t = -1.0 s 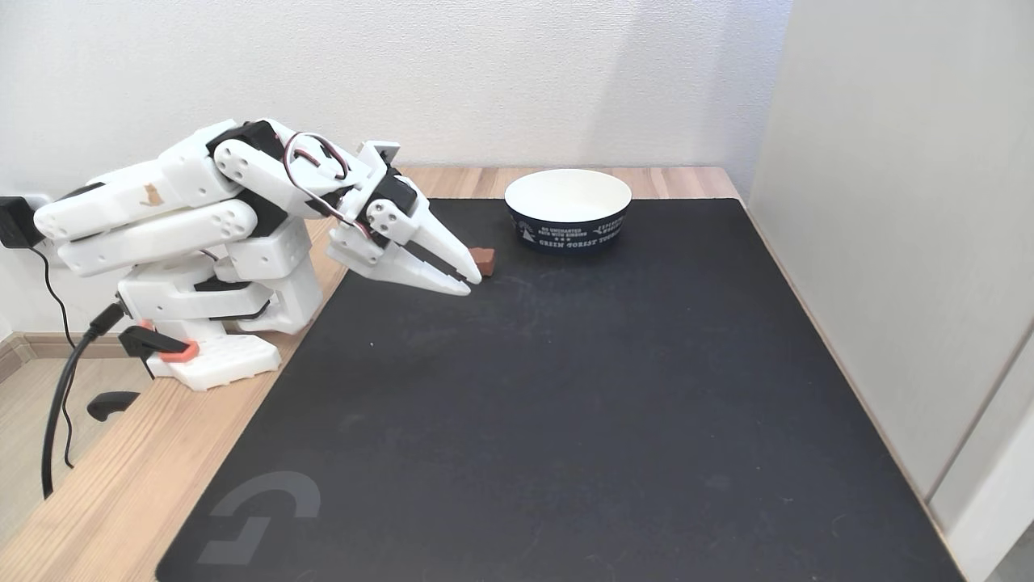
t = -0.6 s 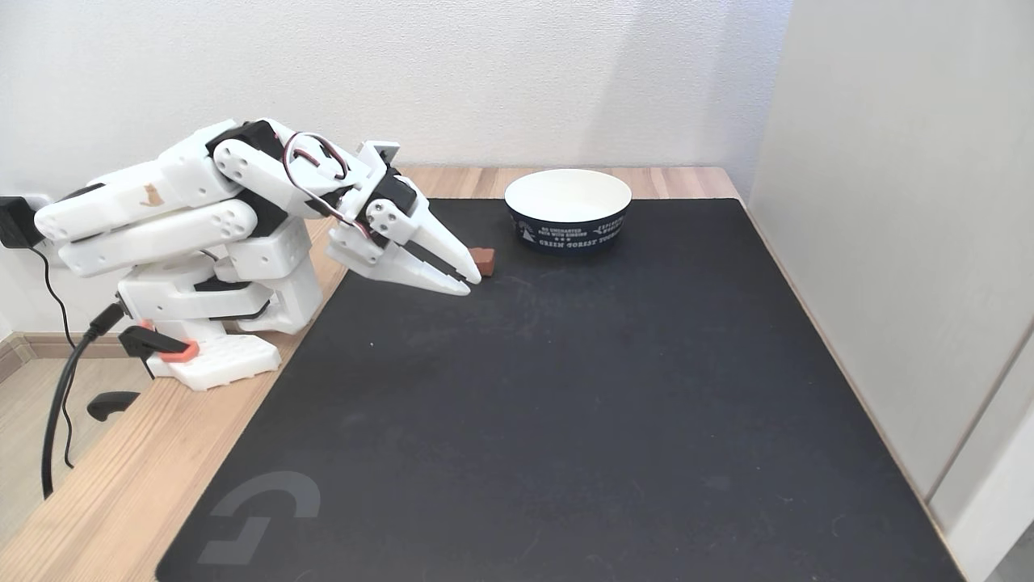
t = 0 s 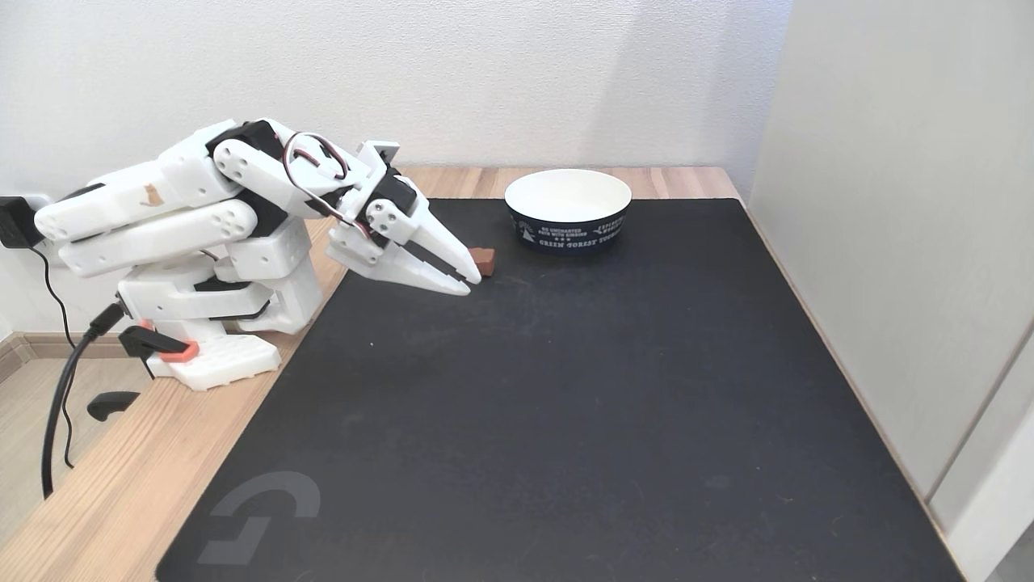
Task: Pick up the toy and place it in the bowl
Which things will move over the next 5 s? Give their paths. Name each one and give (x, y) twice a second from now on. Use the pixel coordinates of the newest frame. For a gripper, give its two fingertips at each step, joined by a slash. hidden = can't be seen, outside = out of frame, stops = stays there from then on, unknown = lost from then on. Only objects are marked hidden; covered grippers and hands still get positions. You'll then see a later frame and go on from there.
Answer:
small brown toy block: (473, 262) (473, 262) (473, 262) (473, 262) (473, 262) (473, 262) (473, 262) (473, 262) (473, 262) (473, 262) (483, 220)
gripper: (468, 290)/(469, 290) (468, 290)/(469, 290) (471, 292)/(504, 252) (470, 291)/(506, 248) (442, 263)/(485, 235) (455, 190)/(508, 182) (424, 242)/(476, 252) (441, 263)/(491, 270) (441, 277)/(491, 285) (445, 279)/(462, 282) (455, 256)/(467, 257)

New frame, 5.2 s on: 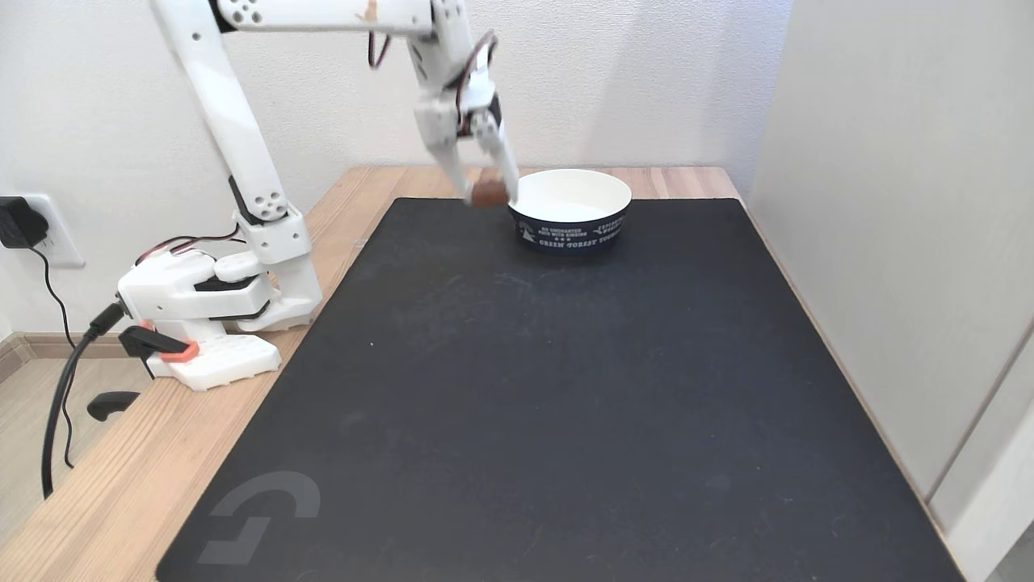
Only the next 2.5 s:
small brown toy block: (489, 192) (547, 179) (578, 211) stops
gripper: (474, 204)/(486, 203) (547, 186)/(557, 183) (561, 197)/(589, 190) (525, 144)/(529, 140) (485, 285)/(487, 282) (470, 290)/(472, 288)

